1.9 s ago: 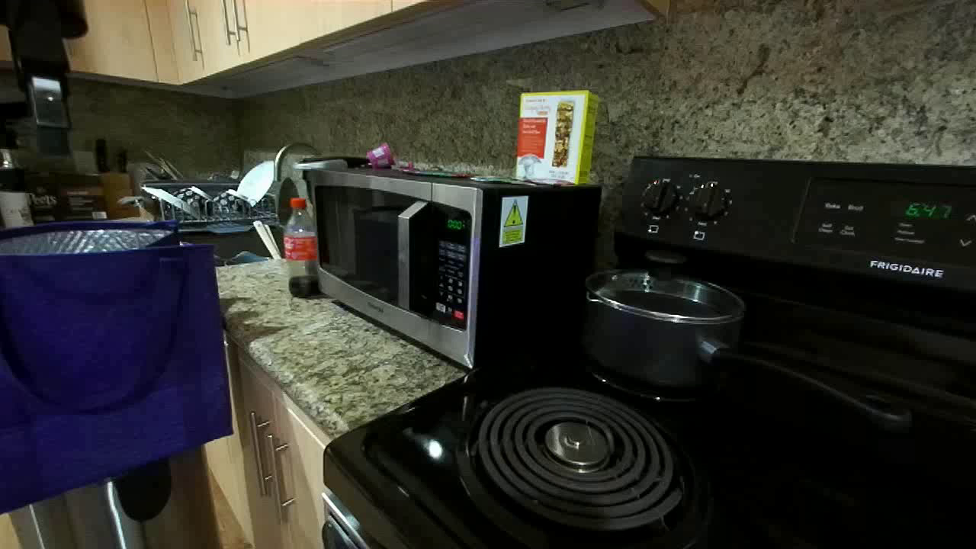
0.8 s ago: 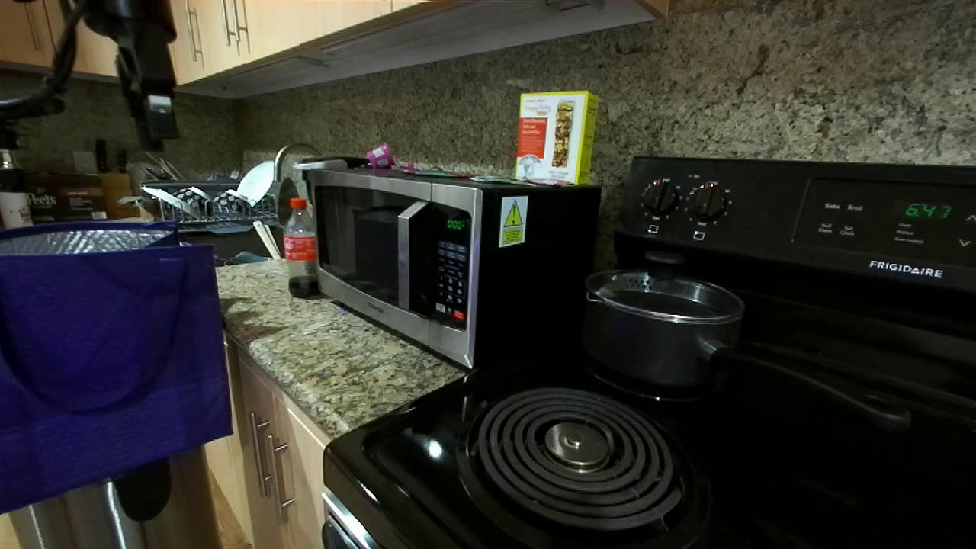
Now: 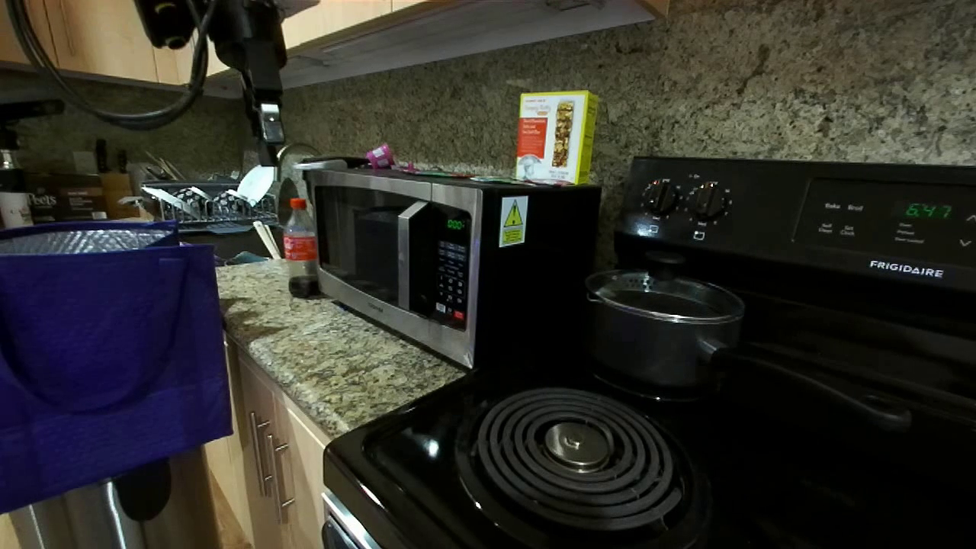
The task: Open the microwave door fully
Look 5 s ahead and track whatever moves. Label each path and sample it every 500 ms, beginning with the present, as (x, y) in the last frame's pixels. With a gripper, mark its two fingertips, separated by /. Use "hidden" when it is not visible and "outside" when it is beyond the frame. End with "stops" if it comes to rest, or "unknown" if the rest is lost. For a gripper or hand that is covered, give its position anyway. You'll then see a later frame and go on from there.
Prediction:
gripper: (277, 143)/(272, 165) (299, 158)/(301, 176) (351, 186)/(340, 192) (361, 200)/(331, 207) (360, 198)/(329, 205) (391, 199)/(359, 203) (397, 222)/(362, 214) (404, 224)/(367, 217) (419, 221)/(387, 223) (415, 225)/(399, 227) (403, 197)/(388, 199)

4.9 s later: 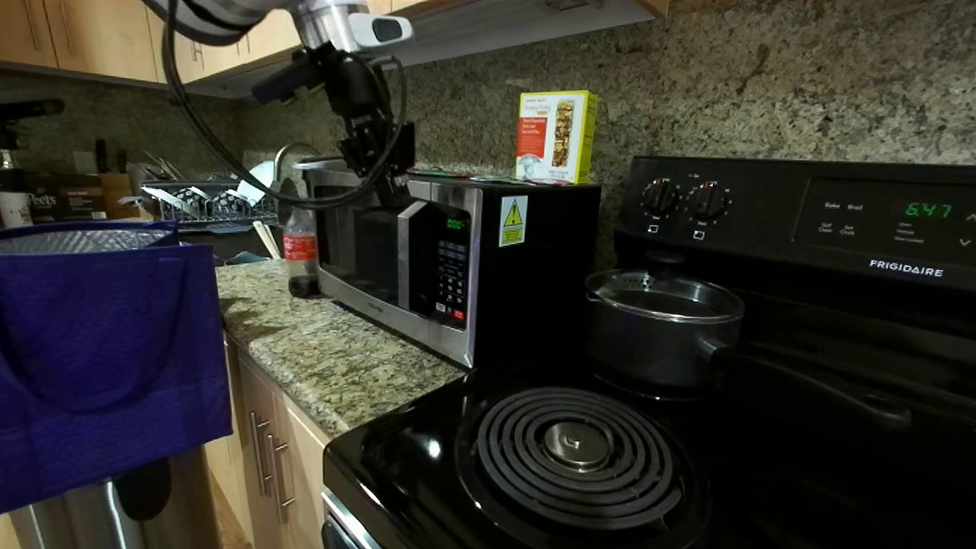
microwave door: (371, 250) (371, 250) (371, 250) (371, 250) (371, 250) (371, 250) (371, 250) (370, 251) (364, 254) (348, 259) (330, 262)
gripper: (406, 205)/(392, 206) (380, 166)/(359, 171) (375, 182)/(343, 184) (399, 208)/(366, 205) (418, 228)/(385, 222) (427, 227)/(401, 222) (425, 228)/(413, 226) (424, 228)/(413, 226) (402, 230)/(392, 227) (367, 208)/(351, 205) (323, 167)/(293, 174)

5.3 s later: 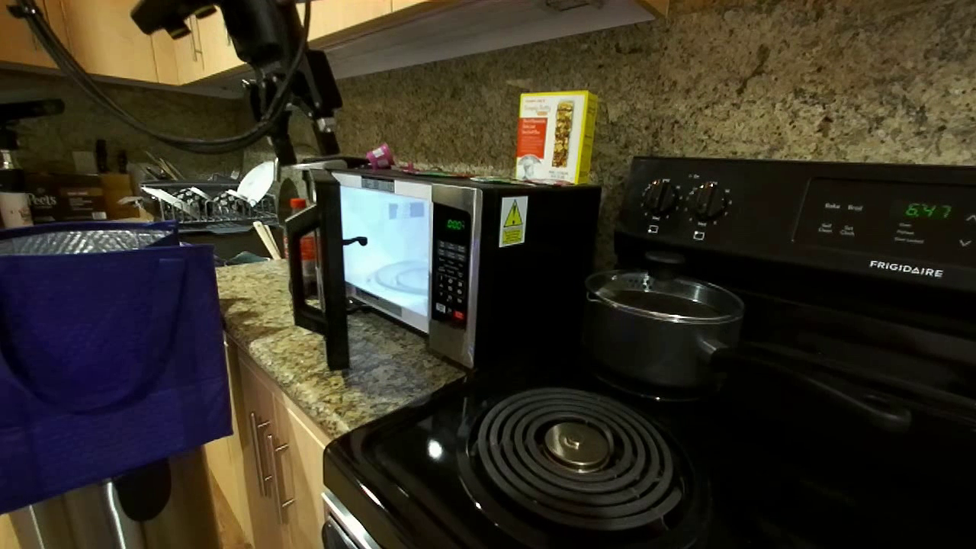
microwave door: (322, 264) (322, 264) (322, 264) (319, 264) (309, 265) (297, 266) (284, 267) (276, 267) (278, 267) (281, 267) (270, 266)
gripper: (332, 154)/(293, 165) (386, 128)/(353, 140) (406, 166)/(378, 174) (378, 174)/(356, 183) (345, 164)/(327, 177) (325, 174)/(309, 182) (297, 193)/(279, 194) (312, 177)/(294, 178) (327, 171)/(311, 167) (322, 202)/(308, 198) (295, 201)/(280, 200)

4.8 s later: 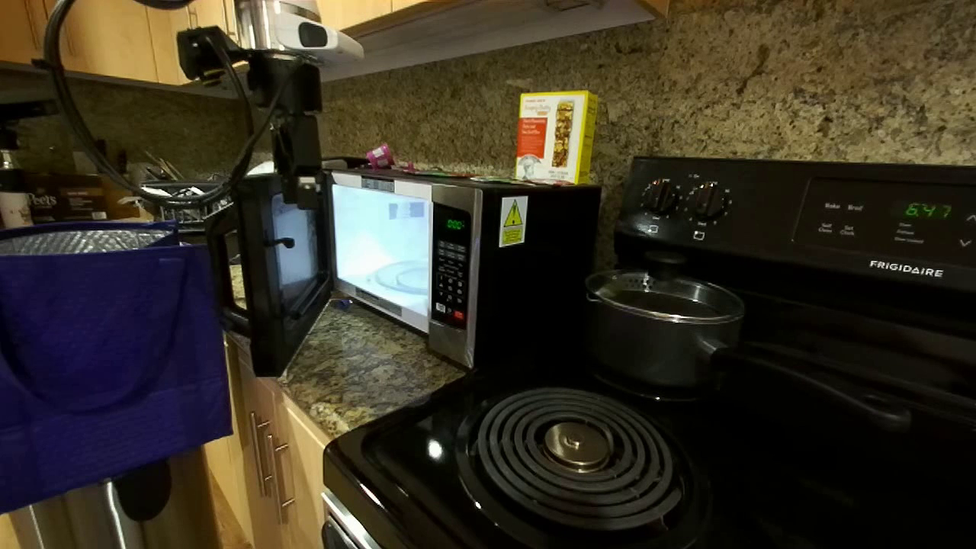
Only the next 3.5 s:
microwave door: (281, 267) (255, 265) (241, 264) (229, 262) (219, 260) stops
gripper: (308, 208)/(294, 204) (269, 188)/(251, 189) (249, 187)/(213, 184) (243, 199)/(187, 184) (226, 205)/(153, 185) (254, 192)/(188, 175) (293, 159)/(241, 149) (313, 107)/(279, 122)

